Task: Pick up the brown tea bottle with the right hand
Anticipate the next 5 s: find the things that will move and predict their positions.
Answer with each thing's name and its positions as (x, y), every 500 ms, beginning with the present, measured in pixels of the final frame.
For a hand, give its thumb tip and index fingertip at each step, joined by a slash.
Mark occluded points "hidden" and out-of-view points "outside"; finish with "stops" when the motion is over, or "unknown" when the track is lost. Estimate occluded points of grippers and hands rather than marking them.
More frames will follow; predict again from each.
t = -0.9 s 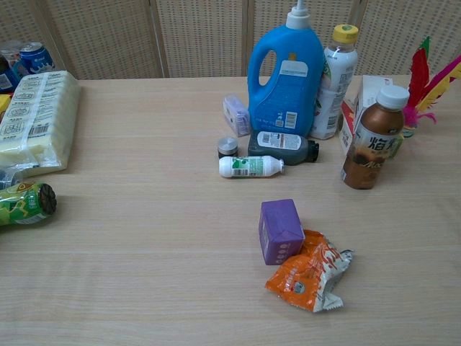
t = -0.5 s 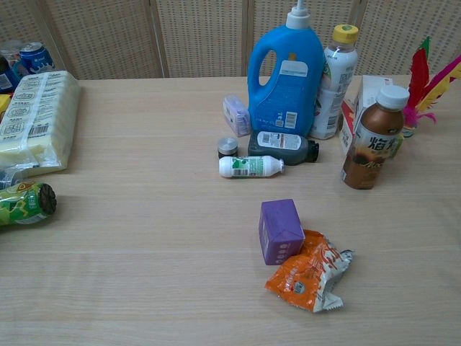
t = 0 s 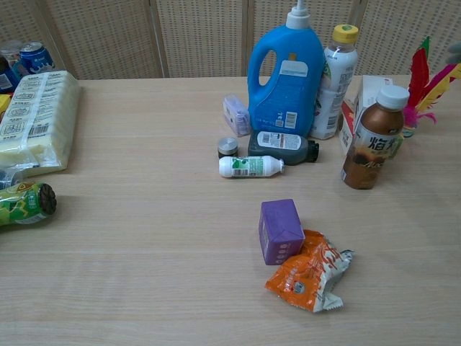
brown tea bottle: (373, 140) (373, 140) (373, 140) (373, 140) (370, 139) (370, 140) (370, 138) (374, 140) (371, 140) (386, 139) (402, 103)
right robot hand: (447, 61)/(449, 48) (406, 100)/(392, 74) (407, 117)/(398, 89) (405, 126)/(397, 98) (382, 125)/(373, 98) (370, 128)/(362, 99) (361, 133)/(360, 97) (371, 149)/(371, 102) (366, 153)/(366, 105) (377, 133)/(383, 105) (395, 94)/(400, 68)

